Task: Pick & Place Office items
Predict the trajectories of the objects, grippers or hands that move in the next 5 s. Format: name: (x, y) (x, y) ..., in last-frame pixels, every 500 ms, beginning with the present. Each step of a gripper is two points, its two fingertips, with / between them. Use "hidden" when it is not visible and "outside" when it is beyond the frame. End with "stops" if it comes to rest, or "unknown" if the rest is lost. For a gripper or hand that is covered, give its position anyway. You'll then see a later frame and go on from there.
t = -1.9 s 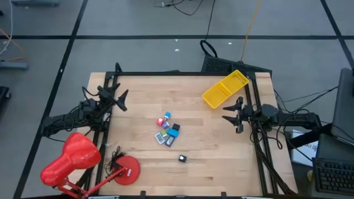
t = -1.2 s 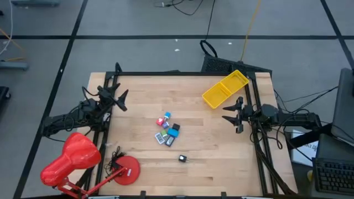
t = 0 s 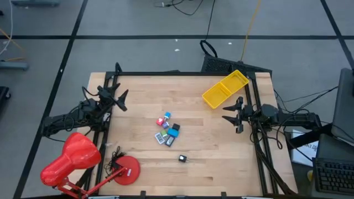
pink pencil sharpener: (160, 122) (160, 122) (160, 122) (160, 122) (160, 122) (160, 122) (160, 122) hidden hidden (169, 114) (178, 113)
robot's left gripper: (121, 84)/(128, 89) (121, 84)/(128, 89) (120, 82)/(127, 88) (122, 84)/(128, 88) (147, 101)/(150, 107) (157, 110)/(161, 117) (157, 118)/(162, 124) (156, 117)/(161, 124) (158, 115)/(160, 119) (170, 110)/(170, 115) (181, 109)/(180, 114)
robot's right gripper: (223, 116)/(223, 109) (223, 116)/(223, 109) (223, 116)/(223, 109) (223, 116)/(223, 109) (223, 116)/(223, 109) (223, 116)/(223, 109) (223, 116)/(223, 109) (223, 116)/(223, 109) (223, 116)/(223, 109) (223, 116)/(223, 109) (227, 110)/(226, 105)

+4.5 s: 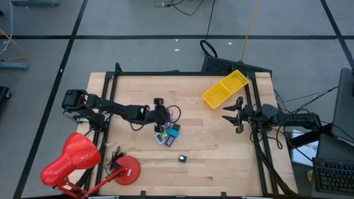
pink pencil sharpener: (169, 114) (178, 113) (180, 110) (180, 107) (180, 107) (180, 107) (179, 107) (180, 107) (184, 106) (202, 102) (210, 101)
robot's left gripper: (170, 110)/(170, 115) (181, 109)/(180, 114) (182, 105)/(181, 109) (181, 102)/(180, 106) (180, 102)/(179, 106) (181, 104)/(180, 108) (180, 103)/(179, 107) (180, 103)/(179, 108) (182, 111)/(182, 120) (172, 105)/(169, 115) (158, 99)/(157, 108)
robot's right gripper: (223, 116)/(223, 109) (227, 110)/(226, 105) (214, 108)/(216, 106) (191, 119)/(191, 113) (181, 115)/(183, 108) (181, 109)/(184, 102) (178, 110)/(181, 103) (178, 109)/(180, 106) (184, 109)/(186, 105) (202, 104)/(204, 101) (209, 103)/(210, 100)

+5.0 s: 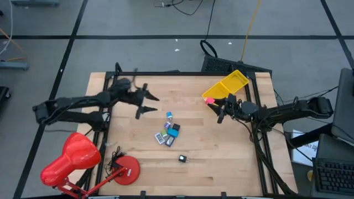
pink pencil sharpener: (210, 101) (215, 94) (225, 85) (232, 82) (237, 79) (238, 80) (238, 82) (237, 83) (234, 84) stops
robot's left gripper: (158, 99)/(157, 108) (144, 104)/(142, 113) stops
robot's right gripper: (209, 103)/(210, 100) (212, 97)/(215, 94) (224, 85)/(228, 84) (231, 81)/(236, 80) (236, 83)/(240, 82) (235, 80)/(240, 79) (235, 83)/(240, 82) (234, 84)/(243, 83) (230, 80)/(239, 79) (210, 110)/(210, 101) (211, 123)/(210, 112)

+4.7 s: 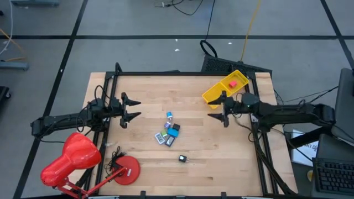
robot's left gripper: (141, 103)/(141, 113) (141, 103)/(141, 112) (141, 103)/(141, 112) (141, 103)/(141, 112) (140, 101)/(140, 111) (140, 101)/(138, 108) (150, 112)/(152, 119) (165, 117)/(170, 124) (165, 119)/(171, 125) (160, 121)/(167, 127) (161, 120)/(165, 129)
robot's right gripper: (208, 113)/(208, 104) (215, 127)/(213, 116) (226, 121)/(225, 111) (223, 127)/(221, 116) (221, 128)/(219, 118) stops

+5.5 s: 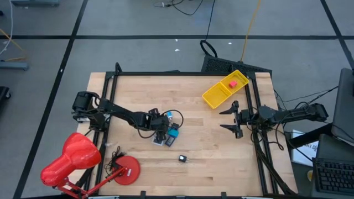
purple pencil sharpener: hidden hidden hidden hidden (186, 117) (193, 121) (201, 126) (200, 125) (201, 125) (201, 124) (208, 120)
robot's left gripper: (163, 120)/(166, 128) (166, 121)/(168, 125) (167, 119)/(168, 123) (178, 111)/(179, 115) (187, 113)/(187, 117) (198, 120)/(198, 123) (200, 122)/(200, 125) (199, 121)/(198, 123) (198, 122)/(199, 125) (196, 126)/(198, 132) (191, 130)/(191, 138)
robot's right gripper: (219, 127)/(218, 116) (219, 126)/(218, 116) (219, 127)/(218, 117) (215, 126)/(215, 116) (209, 127)/(209, 118) (202, 127)/(202, 118) (195, 130)/(194, 121) (194, 130)/(194, 122) (194, 129)/(194, 125) (196, 128)/(196, 124) (203, 123)/(203, 119)

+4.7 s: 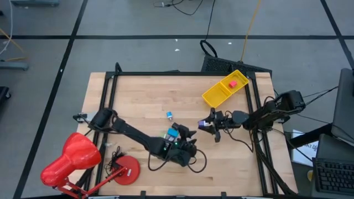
purple pencil sharpener: (203, 123) (211, 117) (213, 115) (213, 114) (213, 102) (219, 89) (230, 79) hidden hidden (227, 85) hidden
robot's left gripper: (196, 130)/(197, 138) (182, 123)/(183, 131) (153, 114)/(154, 119) (143, 114)/(143, 120) stops
robot's right gripper: (198, 127)/(198, 122) (206, 120)/(206, 116) (208, 117)/(208, 113) (208, 117)/(209, 113) (206, 111)/(207, 107) (217, 84)/(220, 81) (228, 81)/(231, 80) (227, 86)/(230, 84) (228, 85)/(233, 83) (227, 85)/(232, 82) (219, 85)/(223, 82)

